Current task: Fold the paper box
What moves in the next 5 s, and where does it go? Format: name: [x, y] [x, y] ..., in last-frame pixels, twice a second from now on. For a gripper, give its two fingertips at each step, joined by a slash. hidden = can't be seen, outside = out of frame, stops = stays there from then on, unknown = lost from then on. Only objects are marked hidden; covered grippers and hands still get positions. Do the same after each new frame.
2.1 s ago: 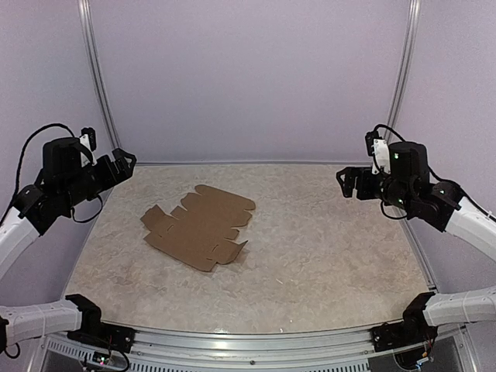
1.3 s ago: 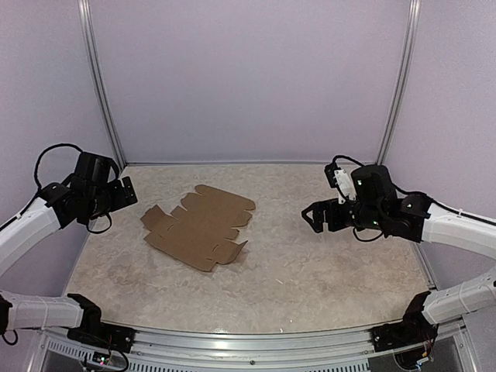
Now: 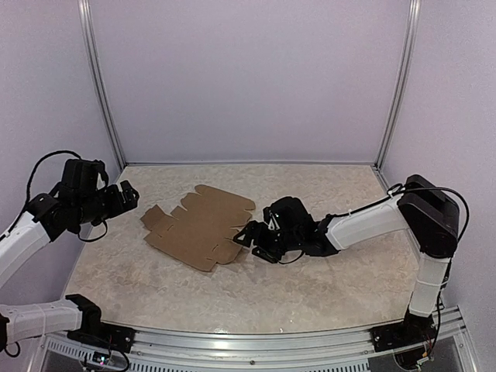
brown cardboard box blank: [199, 227] [199, 227] [196, 227] [199, 228] [215, 232] [229, 241] [243, 246] [243, 259] stops
robot's left gripper: [110, 208]/[137, 194] [107, 209]/[134, 196] [106, 208]/[133, 196] [105, 209]/[133, 197] [111, 209]/[138, 197] [120, 209]/[147, 199] [125, 210]/[152, 201] [130, 212]/[158, 204] [139, 213]/[167, 207] [142, 208]/[169, 202] [144, 207]/[172, 201]
robot's right gripper: [234, 239]/[252, 252] [231, 244]/[241, 252] [236, 248]/[237, 249] [245, 246]/[245, 247] [278, 227]/[278, 227] [287, 223]/[287, 223] [279, 208]/[279, 208] [270, 194]/[278, 176] [291, 203]/[314, 188] [300, 255]/[319, 254] [293, 270]/[305, 279]

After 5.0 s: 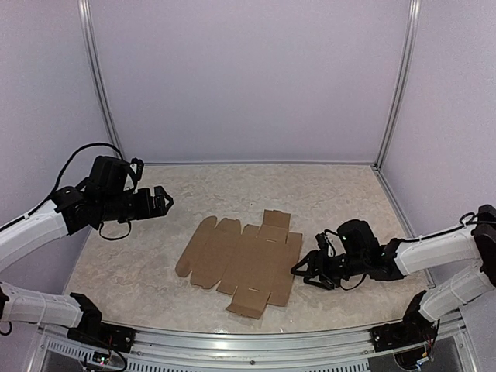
brown cardboard box blank: [243, 259] [243, 259] [242, 259] [238, 250] [231, 235] [240, 247] [253, 255] [261, 255] [254, 257] [245, 250] [240, 246]
robot's left gripper: [144, 207]/[172, 201] [144, 207]/[172, 201] [143, 208]/[172, 202] [142, 208]/[170, 202] [136, 202]/[164, 197] [136, 202]/[165, 198] [144, 208]/[174, 206] [159, 211]/[188, 209] [194, 194]/[194, 194] [205, 199]/[205, 199] [215, 205]/[216, 205]
robot's right gripper: [292, 270]/[304, 280] [282, 273]/[291, 284] [279, 277]/[282, 282] [280, 267]/[280, 267] [273, 236]/[273, 236] [283, 244]/[283, 244] [293, 229]/[293, 229] [282, 219]/[282, 219] [273, 221]/[273, 220] [267, 214]/[267, 214] [265, 211]/[265, 211]

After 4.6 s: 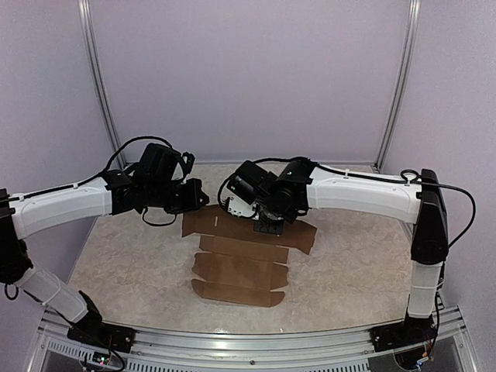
brown cardboard box blank: [244, 250] [239, 244] [232, 245] [237, 247] [237, 252] [236, 257] [238, 257] [240, 257] [243, 258] [247, 259] [247, 255]
robot's left gripper: [208, 200]/[208, 200] [217, 205]/[217, 205] [218, 201]/[218, 201] [207, 204]/[207, 204] [192, 218]/[192, 218] [194, 233]/[194, 233] [198, 237]/[198, 237] [210, 243]/[211, 243] [219, 253]/[220, 253] [218, 240]/[218, 240] [196, 211]/[197, 211]
robot's right gripper: [267, 215]/[267, 215] [264, 210]/[264, 209] [261, 215]/[261, 215] [267, 216]/[267, 216] [269, 224]/[269, 224] [267, 227]/[267, 227] [267, 227]/[267, 227] [267, 226]/[267, 225] [269, 227]/[269, 227] [272, 228]/[272, 228] [269, 222]/[269, 221]

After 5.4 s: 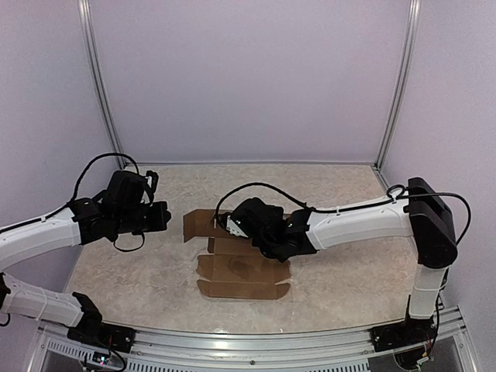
brown cardboard box blank: [245, 250] [244, 251] [247, 257] [251, 260] [252, 261] [252, 262] [252, 263] [251, 265] [248, 269] [243, 272] [238, 275]
robot's left gripper: [169, 215]/[169, 215] [175, 223]/[175, 223] [189, 235]/[189, 235] [200, 244]/[200, 244] [202, 248]/[205, 249] [205, 251]/[208, 252] [204, 253]/[211, 255] [203, 252]/[215, 255] [205, 251]/[218, 254] [208, 254]/[217, 256] [209, 252]/[210, 252]
robot's right gripper: [263, 216]/[263, 216] [257, 218]/[257, 218] [258, 226]/[258, 226] [260, 228]/[260, 228] [262, 229]/[262, 229] [262, 230]/[262, 229] [262, 231]/[262, 231] [261, 234]/[261, 234] [258, 237]/[258, 237] [257, 243]/[257, 243] [254, 246]/[255, 242]

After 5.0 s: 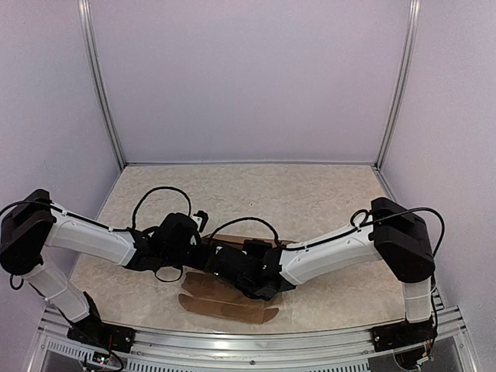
brown cardboard box blank: [238, 275] [239, 275] [244, 271] [249, 266] [256, 271] [259, 275] [259, 279] [261, 282] [259, 282] [262, 283] [265, 282]
robot's left gripper: [209, 252]/[210, 252] [213, 246]/[214, 247] [220, 234]/[221, 234] [230, 224]/[231, 224] [242, 230]/[243, 231] [246, 234]/[247, 235] [246, 237]/[250, 240] [246, 239]/[250, 242] [242, 246]/[246, 249] [247, 248]/[248, 249] [246, 248]/[247, 248]
robot's right gripper: [254, 246]/[255, 242] [247, 254]/[256, 232] [246, 237]/[263, 212] [257, 202]/[267, 194] [256, 203]/[256, 203] [245, 212]/[245, 212] [243, 233]/[243, 233] [241, 234]/[241, 234] [234, 242]/[234, 242] stops

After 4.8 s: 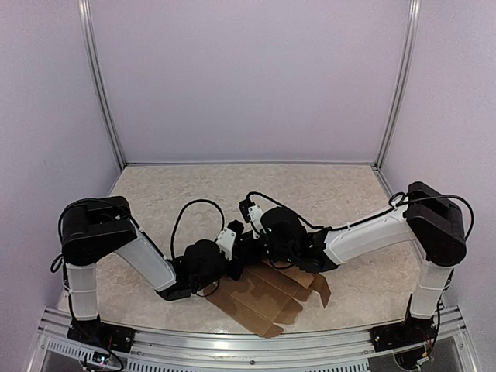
brown cardboard box blank: [265, 283] [265, 281] [262, 279] [263, 278] [260, 276] [254, 268] [251, 262] [250, 263] [250, 262] [250, 260] [250, 257]
robot's left gripper: [247, 248]/[248, 248] [244, 246]/[244, 247] [239, 245]/[244, 248] [239, 247]/[241, 248] [238, 246]/[239, 246] [225, 238]/[226, 238] [218, 238]/[219, 238] [218, 240]/[219, 240] [218, 240]/[219, 240] [217, 239]/[218, 239] [218, 233]/[219, 233]
robot's right gripper: [235, 241]/[235, 241] [244, 244]/[246, 243] [247, 244]/[247, 244] [246, 244]/[247, 244] [248, 244]/[250, 243] [265, 230]/[277, 223] [278, 234]/[294, 230] [275, 237]/[290, 239] [270, 234]/[280, 238] [269, 229]/[273, 231] [266, 216]/[275, 221]

